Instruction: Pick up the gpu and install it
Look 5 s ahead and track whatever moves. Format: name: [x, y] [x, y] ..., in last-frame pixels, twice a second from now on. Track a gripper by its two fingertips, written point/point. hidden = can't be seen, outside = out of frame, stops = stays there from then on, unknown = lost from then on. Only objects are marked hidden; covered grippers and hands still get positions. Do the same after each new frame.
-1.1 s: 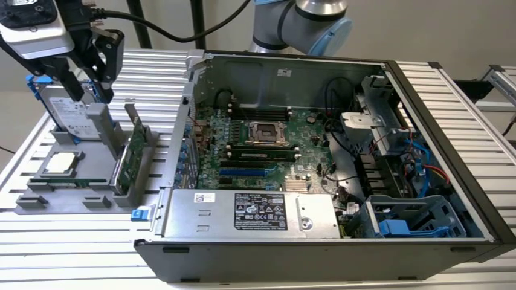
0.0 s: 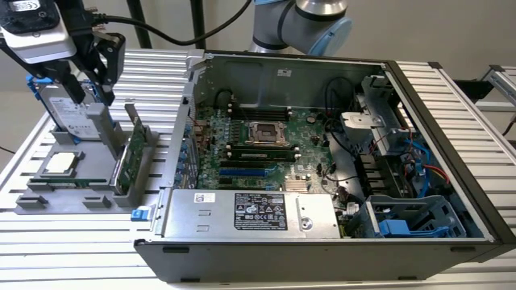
gripper: [124, 98]/[61, 94] [124, 99]/[62, 95] [125, 100]/[63, 97] [125, 101]/[64, 98] [125, 101]/[64, 98] [125, 102]/[64, 99] [126, 104]/[65, 100] [126, 105]/[66, 101] stops

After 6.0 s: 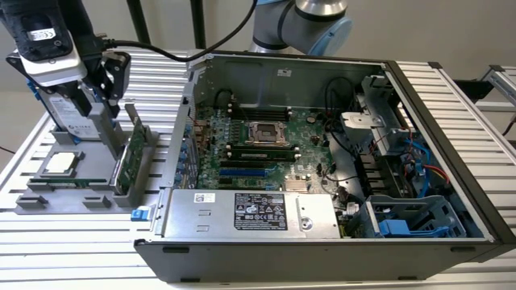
gripper: [129, 111]/[69, 107] [129, 112]/[70, 109] [130, 114]/[71, 111] [130, 115]/[72, 112] [131, 115]/[72, 112] [131, 116]/[73, 113] [131, 117]/[73, 114] [132, 118]/[74, 116] [132, 120]/[75, 117] stops

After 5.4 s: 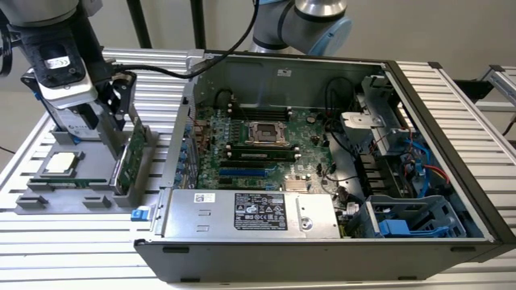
gripper: [134, 124]/[78, 121] [134, 125]/[78, 122] [135, 126]/[79, 123] [135, 127]/[80, 124] [135, 128]/[80, 125] [136, 129]/[81, 126] [136, 131]/[82, 128] [137, 132]/[83, 129] [137, 133]/[84, 131] stops

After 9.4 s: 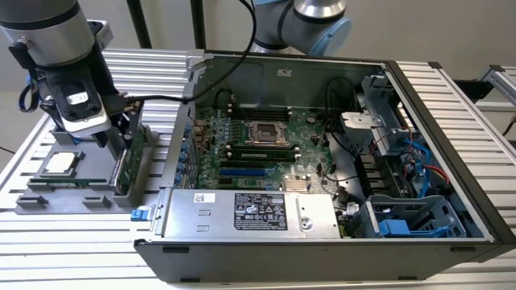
gripper: [141, 142]/[89, 140] [141, 143]/[89, 141] [141, 144]/[90, 142] [142, 145]/[91, 143] [142, 146]/[91, 144] [142, 147]/[92, 145] [143, 147]/[92, 145] [143, 148]/[92, 145] [143, 149]/[93, 147] stops

